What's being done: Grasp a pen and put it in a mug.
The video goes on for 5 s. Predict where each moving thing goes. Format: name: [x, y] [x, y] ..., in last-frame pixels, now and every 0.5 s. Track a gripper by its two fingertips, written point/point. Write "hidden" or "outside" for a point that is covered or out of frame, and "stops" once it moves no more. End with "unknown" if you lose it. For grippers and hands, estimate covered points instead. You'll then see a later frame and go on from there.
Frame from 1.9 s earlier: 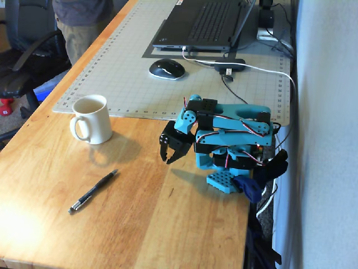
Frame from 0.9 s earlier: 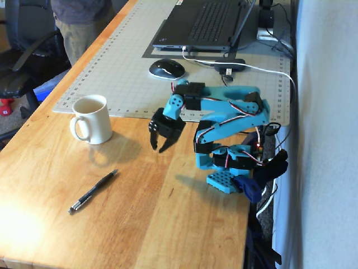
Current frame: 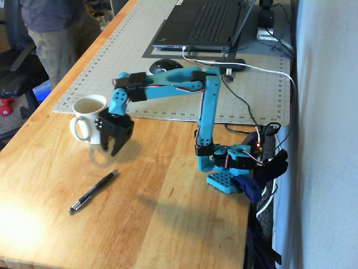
black pen: [93, 192] [93, 192] [93, 192] [93, 192] [93, 192] [96, 195] [96, 195] [102, 187] [70, 165] [72, 114] [77, 81]
black robot gripper: [106, 151]/[112, 155] [83, 163]/[95, 173] [89, 178]/[98, 189] [93, 182]/[101, 193] [96, 186]/[103, 196] [101, 191]/[103, 196] [101, 191]/[103, 196] [106, 184]/[109, 189] [75, 164]/[76, 169] [74, 113]/[74, 119] [79, 80]/[77, 86]

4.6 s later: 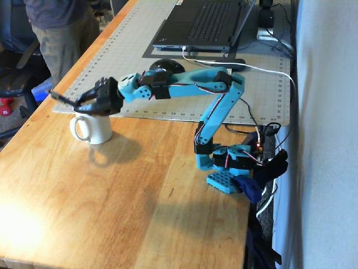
black pen: [73, 104] [78, 75] [77, 68] [76, 69] [78, 83] [82, 102] [85, 116] stops
black robot gripper: [75, 103]/[74, 109] [80, 74]/[78, 80] [80, 70]/[76, 75] [79, 70]/[75, 76] [80, 74]/[75, 79] [81, 78]/[76, 83] [85, 84]/[81, 90] [101, 98]/[100, 104] [115, 112]/[118, 118] [127, 128]/[131, 133] [140, 139]/[144, 143]

